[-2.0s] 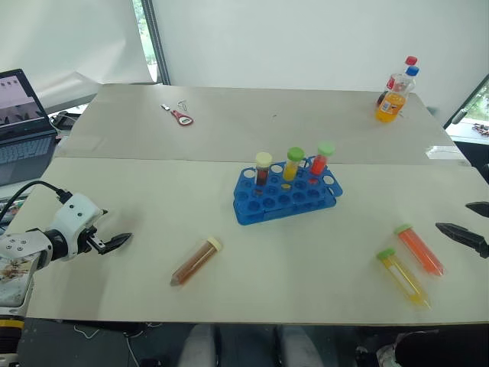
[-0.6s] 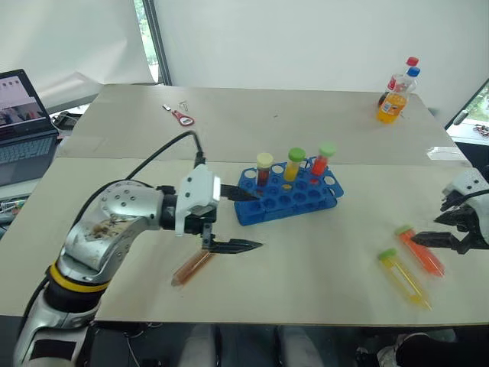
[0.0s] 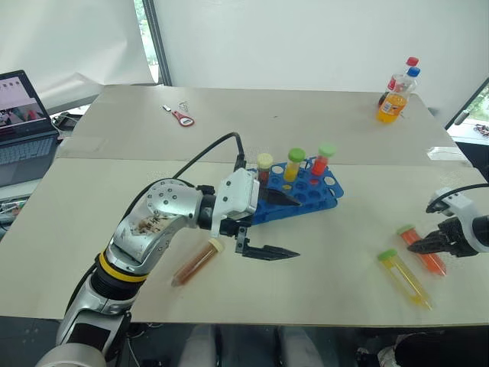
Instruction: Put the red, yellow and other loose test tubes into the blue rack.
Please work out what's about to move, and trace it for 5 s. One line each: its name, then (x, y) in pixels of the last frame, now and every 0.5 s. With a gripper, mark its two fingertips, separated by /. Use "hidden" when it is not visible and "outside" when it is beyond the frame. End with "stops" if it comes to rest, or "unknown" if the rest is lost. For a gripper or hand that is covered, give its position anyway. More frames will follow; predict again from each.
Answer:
red test tube with green cap: (422, 250) (413, 229) (368, 191) (338, 168) (334, 170) (340, 178) (336, 186) stops
yellow test tube with green cap: (404, 278) (404, 278) (404, 278) (404, 278) hidden (404, 278) (404, 278) (409, 284) (410, 284) (364, 227) (318, 182)
left gripper: (300, 255)/(302, 203) (283, 245)/(282, 200) (276, 240)/(272, 197) (273, 237)/(266, 197) (278, 235)/(269, 196) (288, 230)/(277, 191) (288, 228)/(277, 189) (285, 266)/(283, 221) (290, 269)/(287, 224) (278, 248)/(270, 208) (263, 230)/(252, 191)
right gripper: (407, 248)/(423, 239) (399, 230)/(412, 219) (355, 190)/(370, 181) (327, 165)/(344, 159) (323, 167)/(340, 163) (336, 178)/(356, 176) (367, 216)/(397, 203) (390, 277)/(417, 261) (396, 284)/(409, 272) (351, 230)/(361, 219) (306, 182)/(325, 175)

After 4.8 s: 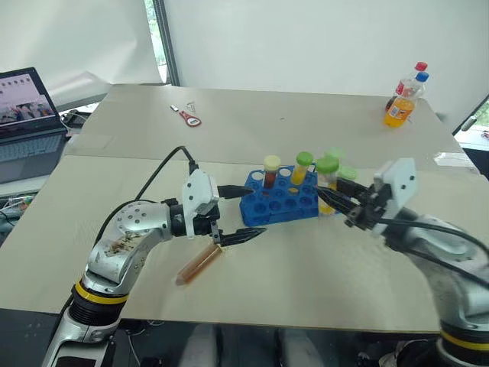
yellow test tube with green cap: (327, 186) (304, 177) (310, 178) (306, 180) (306, 189) (309, 195) (310, 195) (315, 196) stops
brown test tube with cream cap: (196, 261) (196, 261) (196, 261) (196, 261) (196, 261) (196, 261) (198, 261) (204, 260) (218, 251) (249, 226) (279, 200)
left gripper: (267, 229)/(255, 190) (258, 232)/(248, 193) (260, 233)/(251, 192) (262, 233)/(253, 192) (262, 230)/(251, 192) (233, 243)/(223, 208) (211, 259)/(202, 228) (217, 262)/(207, 239) (223, 256)/(217, 241) (254, 231)/(247, 218) (285, 205)/(276, 194)
right gripper: (314, 187)/(333, 179) (294, 175)/(312, 170) (299, 176)/(316, 171) (296, 177)/(313, 174) (293, 185)/(318, 182) (294, 212)/(320, 198) (290, 245)/(307, 216) (283, 260)/(298, 226) (288, 256)/(305, 225) (297, 254)/(317, 225) (306, 251)/(330, 225)

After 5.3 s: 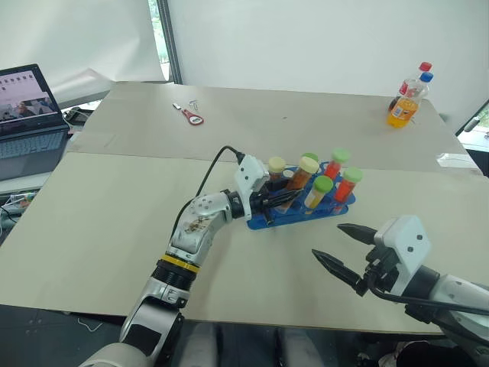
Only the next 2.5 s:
brown test tube with cream cap: (297, 185) (297, 187) (299, 187) (293, 190) (286, 196) (283, 199)
left gripper: (304, 190)/(294, 180) (303, 192)/(293, 182) (305, 191)/(295, 181) (300, 195)/(289, 187) (281, 216)/(269, 194) (221, 228)/(209, 196)
right gripper: (312, 249)/(337, 226) (312, 252)/(337, 229) (312, 252)/(338, 229) (316, 240)/(346, 222) (322, 232)/(351, 213) (361, 222)/(385, 196)

